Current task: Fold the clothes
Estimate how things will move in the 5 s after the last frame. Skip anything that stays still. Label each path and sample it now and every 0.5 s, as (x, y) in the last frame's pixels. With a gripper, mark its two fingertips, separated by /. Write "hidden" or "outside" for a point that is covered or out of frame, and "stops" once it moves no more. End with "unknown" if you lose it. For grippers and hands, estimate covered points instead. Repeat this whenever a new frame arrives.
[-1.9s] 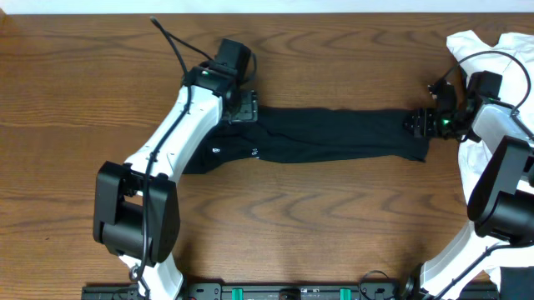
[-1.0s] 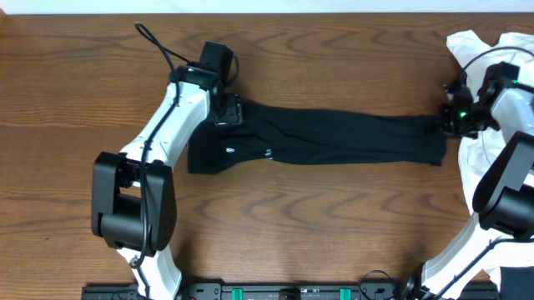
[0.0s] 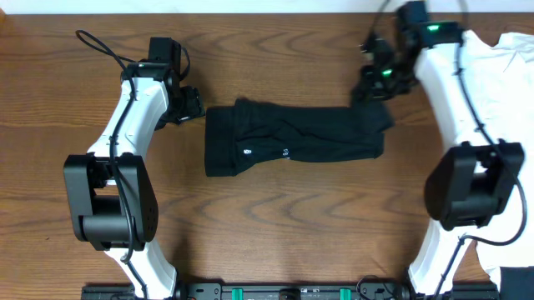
black garment: (294, 134) (287, 135) (285, 136) (285, 136) (285, 136) (284, 136) (284, 136) (285, 136) (286, 136) (279, 132) (276, 132)
robot's left gripper: (166, 120)/(195, 112) (166, 121)/(195, 114) (167, 122)/(196, 115) (174, 121)/(205, 112) (190, 128)/(222, 116) (202, 143)/(233, 132) (215, 145)/(247, 138) (224, 144)/(250, 138) (237, 140)/(237, 140) (231, 119)/(232, 119) (227, 119)/(228, 119)
robot's right gripper: (357, 98)/(357, 98) (296, 118)/(310, 115) (298, 115)/(316, 113) (304, 109)/(304, 109) (294, 122)/(295, 122) (293, 123)/(294, 123) (293, 123)/(294, 123) (293, 123)/(294, 123) (292, 121)/(292, 121) (283, 112)/(283, 112) (284, 115)/(284, 115)

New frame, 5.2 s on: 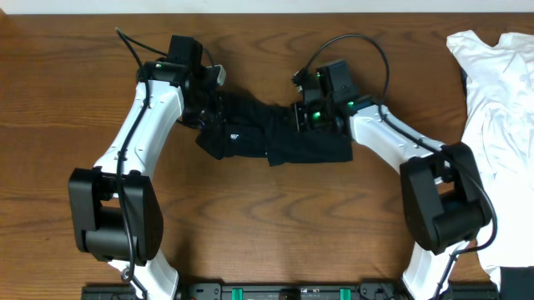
black garment: (275, 133) (271, 133) (264, 137) (264, 137) (264, 137) (264, 137) (264, 137) (264, 137) (264, 137) (270, 135) (287, 132)
robot's left gripper: (226, 119)/(227, 119) (221, 119)/(223, 119) (193, 129)/(225, 123) (185, 145)/(220, 137) (186, 147)/(220, 140) (184, 117)/(220, 110) (221, 103)/(257, 103) (260, 120)/(277, 121) (272, 124)/(277, 124) (270, 128)/(275, 128) (261, 117)/(295, 118)
robot's right gripper: (281, 120)/(281, 120) (271, 132)/(271, 132) (270, 132)/(270, 132) (270, 132)/(270, 132) (279, 122)/(282, 122) (337, 117)/(353, 118) (332, 131)/(351, 130) (330, 133)/(337, 132) (331, 133)/(336, 133) (333, 131)/(334, 131) (358, 124)/(358, 124)

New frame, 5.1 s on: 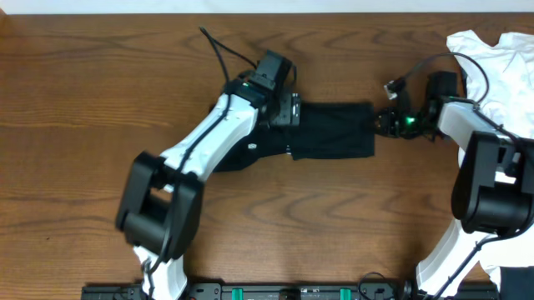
black garment: (290, 132) (326, 127) (326, 125) (313, 124) (297, 123) (298, 123) (300, 122) (306, 119) (317, 118) (321, 118) (321, 118)
robot's left gripper: (261, 108)/(295, 110) (218, 96)/(254, 92) (192, 102)/(230, 93) (191, 106)/(229, 97) (220, 100)/(222, 100) (287, 92)/(288, 92) (311, 105)/(311, 105) (325, 107)/(325, 106) (323, 105)/(324, 105) (332, 117)/(333, 117) (336, 121)/(336, 121)
robot's right gripper: (365, 125)/(365, 125) (401, 120)/(401, 120) (386, 96)/(386, 96) (339, 103)/(339, 103) (320, 102)/(321, 102) (322, 100)/(322, 100) (338, 94)/(339, 94) (354, 90)/(354, 90) (375, 87)/(375, 87) stops

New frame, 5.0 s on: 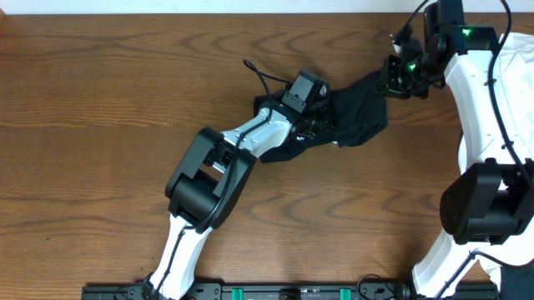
black garment: (321, 118) (321, 118) (321, 119) (319, 119) (318, 119) (317, 119) (312, 121) (304, 121) (299, 122) stops
robot's left gripper: (336, 121)/(336, 121) (337, 115)/(338, 115) (330, 104)/(331, 103) (331, 92)/(332, 92) (329, 90)/(330, 90) (329, 95)/(330, 95) (315, 82)/(315, 82) (261, 60)/(262, 60) (232, 77)/(233, 77) (227, 92)/(238, 89) (262, 90)/(266, 89)
robot's right gripper: (374, 91)/(374, 91) (374, 91)/(374, 91) (375, 93)/(375, 93) (366, 95)/(366, 95) (366, 96)/(366, 96) (363, 97)/(363, 97) (350, 94)/(350, 94) (321, 96)/(321, 96) (272, 124)/(278, 123) (278, 97)/(299, 91) (334, 85)/(334, 85)

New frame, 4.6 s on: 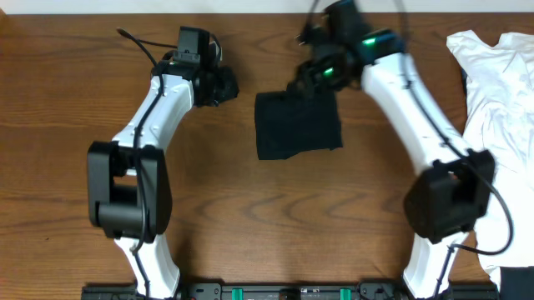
robot's left gripper: (230, 90)/(238, 87) (266, 92)/(270, 92) (267, 102)/(271, 102) (268, 107)/(272, 107) (265, 84)/(274, 83) (264, 105)/(265, 105) (264, 127)/(265, 127) (265, 127)/(265, 127) (249, 101)/(257, 101) (259, 118)/(266, 117) (269, 116)/(287, 116)
robot's right gripper: (297, 86)/(310, 82) (334, 86)/(334, 86) (324, 96)/(324, 96) (323, 100)/(325, 99) (328, 91)/(335, 90) (346, 112)/(346, 112) (336, 136)/(336, 136) (334, 143)/(334, 143) (339, 122)/(339, 122) (324, 139)/(324, 139) (329, 117)/(332, 116)

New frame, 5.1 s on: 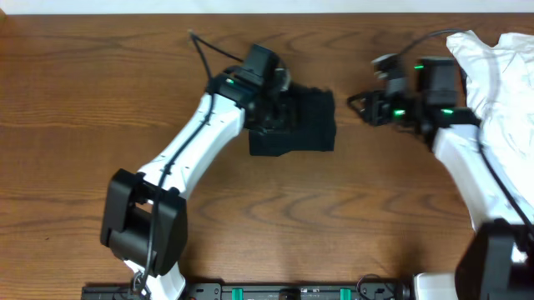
black garment: (293, 121) (291, 121) (289, 120) (287, 119) (286, 119) (286, 120) (275, 133) (260, 145) (254, 149) stops
robot's left gripper: (279, 121)/(297, 122) (316, 112)/(320, 113) (304, 136)/(308, 136) (279, 145)/(284, 147) (317, 56)/(323, 57) (322, 90)/(324, 90) (306, 123)/(307, 123) (274, 146)/(275, 147) (241, 108)/(242, 108) (233, 116)/(234, 116) (249, 117)/(250, 117)
robot's right gripper: (349, 101)/(359, 99) (393, 101)/(430, 108) stops

